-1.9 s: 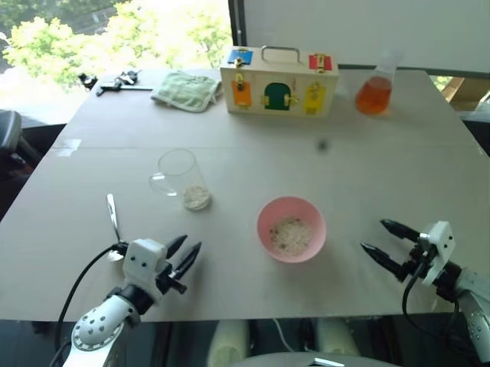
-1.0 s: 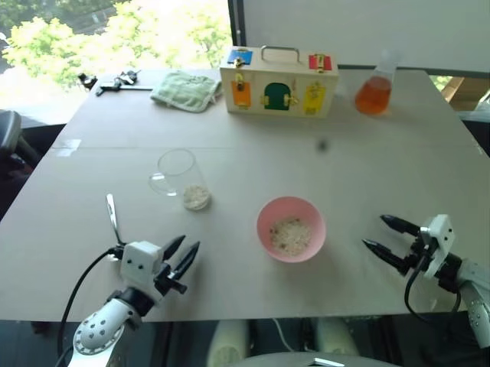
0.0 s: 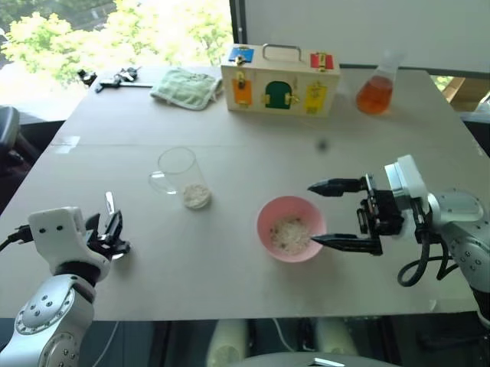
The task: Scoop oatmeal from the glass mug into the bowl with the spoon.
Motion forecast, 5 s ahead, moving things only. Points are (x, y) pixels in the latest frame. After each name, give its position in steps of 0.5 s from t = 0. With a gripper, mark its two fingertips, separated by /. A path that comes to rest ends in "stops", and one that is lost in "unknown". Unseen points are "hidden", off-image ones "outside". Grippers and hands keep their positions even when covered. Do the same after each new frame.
metal spoon: (114, 229) (114, 229) (107, 231) (100, 231) (136, 233) (214, 236) (236, 232) (242, 224) (247, 214) (245, 212) (244, 209)
left gripper: (100, 213)/(119, 210) (84, 227)/(102, 221) (102, 231)/(113, 227) (101, 234)/(107, 232) (136, 233)/(140, 234) (214, 234)/(218, 238) (234, 232)/(237, 237) (240, 222)/(243, 227) (245, 215)/(248, 220) (245, 213)/(248, 217) (243, 210)/(247, 215)
right gripper: (308, 188)/(310, 238) (298, 190)/(302, 244) (297, 190)/(301, 244) (297, 191)/(301, 245) (296, 169)/(292, 207) (277, 184)/(263, 199) (267, 194)/(248, 201) (258, 190)/(243, 194) (256, 182)/(249, 185) (258, 180)/(252, 183) (257, 178)/(251, 181)

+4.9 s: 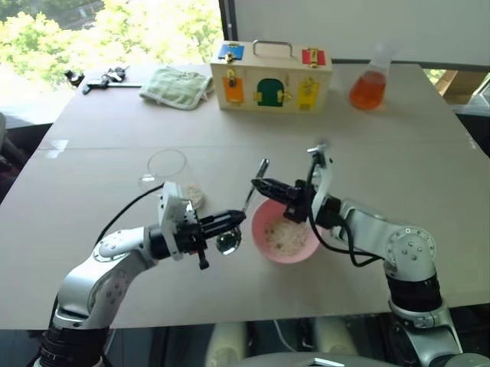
metal spoon: (243, 210) (245, 206) (247, 202) (243, 209) (240, 218) (238, 229) (241, 230) (243, 232) (267, 202) (303, 154) (310, 139)
left gripper: (243, 211)/(247, 216) (245, 207)/(250, 213) (248, 203)/(254, 210) (249, 213)/(253, 218) (248, 225)/(252, 229) (245, 236)/(249, 242) (247, 233)/(250, 243) (248, 230)/(251, 244) (224, 181)/(241, 203) (156, 110)/(199, 136) (78, 154)/(131, 163)
right gripper: (257, 178)/(251, 181) (258, 175)/(253, 178) (260, 172)/(254, 175) (258, 169)/(251, 172) (260, 169)/(249, 174) (252, 182)/(243, 196) (252, 185)/(244, 196) (251, 187)/(245, 195) (280, 162)/(275, 166) (324, 120)/(321, 123) (332, 105)/(329, 109)

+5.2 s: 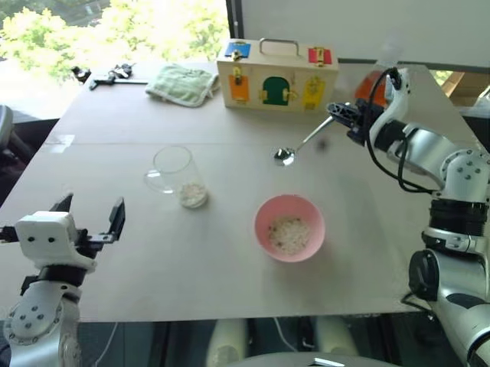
metal spoon: (308, 138) (305, 112) (300, 103) (289, 103) (272, 104) (258, 111) (256, 120) (243, 148) (243, 155) (250, 158) (261, 147)
glass mug with oatmeal: (177, 180) (177, 180) (177, 180) (188, 175) (200, 171) (218, 165) (234, 159) (240, 151) (240, 156) (240, 158) (244, 153)
left gripper: (73, 193)/(122, 197) (106, 170)/(149, 180) (118, 165)/(156, 178) (142, 158)/(169, 171) (167, 152)/(181, 162) (197, 144)/(199, 152) (216, 135)/(217, 142) (228, 125)/(231, 129) (228, 128)/(231, 132) (230, 127)/(233, 131) (230, 123)/(234, 127)
right gripper: (330, 104)/(326, 109) (331, 72)/(327, 77) (326, 58)/(322, 63) (313, 55)/(309, 59) (294, 53)/(289, 58) (273, 61)/(269, 66) (261, 74)/(257, 80) (235, 115)/(232, 122) (237, 131)/(234, 136) (259, 129)/(256, 133) (277, 116)/(274, 121)

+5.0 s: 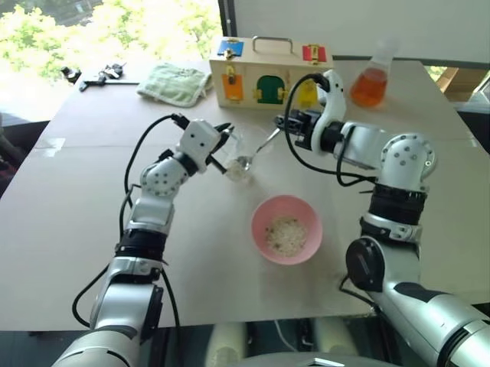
metal spoon: (261, 147) (277, 126) (284, 118) (286, 114) (289, 115) (290, 119) (306, 134) (312, 166) (320, 203) stops
left gripper: (230, 123)/(234, 127) (227, 122)/(231, 125) (221, 127)/(225, 131) (220, 132)/(224, 135) (225, 132)/(230, 135) (225, 125)/(230, 129) stops
right gripper: (277, 116)/(274, 121) (297, 93)/(294, 98) (308, 86)/(305, 91) (313, 85)/(310, 89) (318, 87)/(315, 92) (320, 90)/(317, 95) (338, 106)/(334, 111) (340, 136)/(336, 141) (339, 169)/(335, 172) (333, 167)/(329, 171) (332, 172)/(328, 178)

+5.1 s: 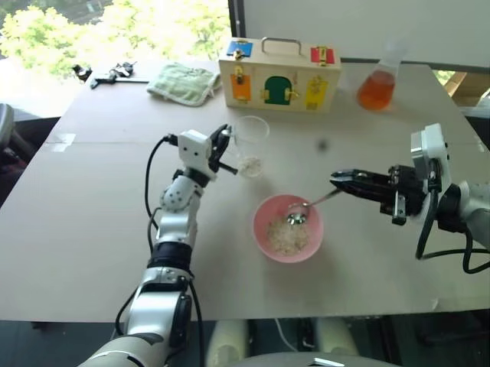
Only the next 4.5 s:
metal spoon: (319, 200) (319, 191) (325, 199) (303, 141) (288, 139) (269, 150) (243, 167) (232, 175) (236, 177) (236, 177)
glass mug with oatmeal: (250, 146) (250, 148) (253, 158) (260, 163) (261, 162) (251, 165) (235, 170) (225, 178) stops
left gripper: (227, 124)/(231, 127) (227, 127)/(232, 131) (229, 134)/(234, 137) (239, 136)/(243, 140) (241, 135)/(245, 139) (230, 139)/(234, 143) (211, 147)/(214, 152) (187, 157)/(206, 171) (171, 185)/(203, 203) (169, 216)/(201, 236)
right gripper: (333, 174)/(329, 180) (338, 162)/(335, 168) (351, 167)/(346, 169) (334, 109)/(330, 113) (310, 105)/(306, 109) (306, 139)/(303, 154) (313, 194)/(313, 229) (322, 202)/(320, 240) (352, 203)/(343, 233) (377, 213)/(363, 236)

